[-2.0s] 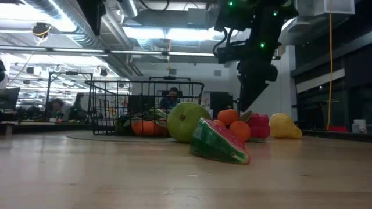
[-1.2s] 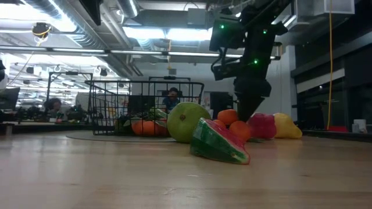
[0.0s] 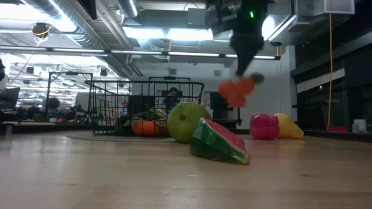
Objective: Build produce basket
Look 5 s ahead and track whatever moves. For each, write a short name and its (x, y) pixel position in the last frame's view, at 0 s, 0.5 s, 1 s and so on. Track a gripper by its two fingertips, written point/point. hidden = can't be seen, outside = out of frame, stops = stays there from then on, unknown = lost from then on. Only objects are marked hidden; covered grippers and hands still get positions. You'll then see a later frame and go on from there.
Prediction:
cluster of small oranges: (238, 91) (195, 34) (170, 23) (168, 43) (170, 115) (170, 118) stops
red bell pepper: (264, 127) (264, 127) (264, 127) (264, 127) (264, 127) (264, 127) (264, 127) (264, 127) (264, 127) (253, 126) (245, 126)
robot's left gripper: (96, 18)/(93, 11) (88, 14)/(82, 5) (97, 39)/(92, 31) (95, 77)/(89, 68) (91, 75)/(82, 62) (88, 75)/(77, 60) stops
robot's right gripper: (240, 76)/(240, 76) (198, 24)/(198, 24) (174, 13)/(174, 13) (173, 15)/(173, 15) (174, 18)/(177, 19) (237, 37)/(238, 39) (260, 34)/(262, 34) (282, 72)/(287, 71) (293, 110)/(299, 109) (272, 128)/(278, 128) (247, 114)/(252, 116)

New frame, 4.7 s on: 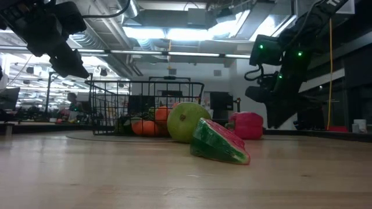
yellow pear: hidden hidden hidden (259, 125) (294, 125) (313, 127) (306, 127) (301, 127) (282, 126) (263, 126) (251, 125)
red bell pepper: (246, 125) (245, 126) (243, 126) (241, 126) (241, 126) (241, 126) (241, 126) (239, 126) (233, 125) (227, 125) (226, 125)
robot's right gripper: (269, 127)/(274, 128) (232, 104)/(237, 106) (245, 106)/(250, 107) (244, 123)/(248, 125) (248, 125)/(253, 126) (274, 100)/(279, 99) (328, 87)/(333, 88) (339, 112)/(343, 107) (299, 117)/(302, 112) (288, 135)/(293, 132) (270, 123)/(275, 120)

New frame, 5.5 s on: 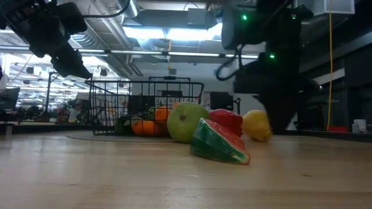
robot's right gripper: (276, 134)/(282, 133) (253, 135)/(259, 134) (271, 143)/(276, 140) (281, 141)/(286, 138) (288, 102)/(292, 100) (330, 75)/(336, 73) (314, 119)/(321, 121) (269, 106)/(274, 109) (263, 111)/(275, 118) (268, 139)/(281, 141) (269, 143)/(279, 144)

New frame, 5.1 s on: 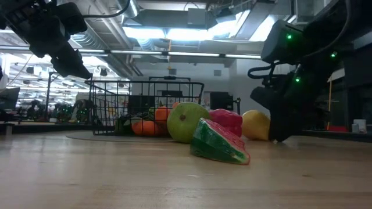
yellow pear: (257, 125) (252, 125) (241, 74) (209, 85) (178, 97) (171, 103) stops
red bell pepper: (225, 125) (225, 125) (225, 125) (225, 125) (225, 125) (225, 125) (225, 125) (225, 125) (225, 125) (234, 125) (271, 124)
robot's right gripper: (271, 143)/(280, 144) (277, 143)/(277, 143) (264, 80)/(264, 80) (206, 35)/(206, 35) (184, 49)/(187, 50) (186, 47)/(193, 50) (221, 65)/(227, 70) (212, 86)/(220, 90) (207, 102)/(214, 105) (215, 114)/(221, 116) (253, 109)/(258, 113)

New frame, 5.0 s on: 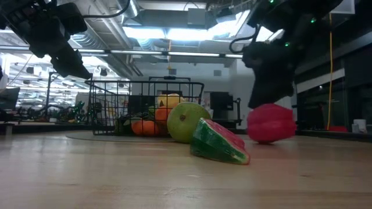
red bell pepper: (271, 124) (276, 127) (274, 127) (264, 126) (255, 126) (253, 126) (246, 126) (230, 125) (230, 125) (230, 125) (229, 119)
robot's right gripper: (250, 108)/(255, 113) (241, 66)/(243, 77) (300, 126)/(305, 129) (273, 117)/(281, 115) (249, 97)/(258, 96) (256, 110)/(258, 114) (264, 135)/(271, 131) (254, 113)/(264, 111) (247, 112)/(257, 114) (242, 123)/(252, 123) (238, 131)/(246, 131)

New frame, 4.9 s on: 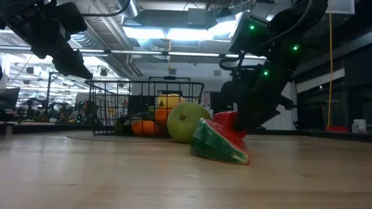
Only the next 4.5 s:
red bell pepper: (230, 125) (223, 81) (193, 32) (162, 34) (127, 89) (117, 111) (115, 118) stops
robot's left gripper: (91, 75)/(82, 64) (91, 75)/(82, 64) (91, 75)/(82, 64) (91, 76)/(82, 64) (91, 76)/(82, 64) (92, 74)/(84, 61) (103, 70)/(100, 55) (119, 80)/(120, 63) (149, 87)/(155, 70) (156, 103)/(167, 99)
robot's right gripper: (237, 131)/(247, 131) (241, 111)/(242, 111) (194, 35)/(195, 36) (170, 37)/(171, 37) (151, 46)/(158, 53) (219, 48)/(219, 58) (303, 33)/(297, 37) (297, 62)/(299, 64) (263, 86)/(267, 90) (256, 88)/(262, 92)

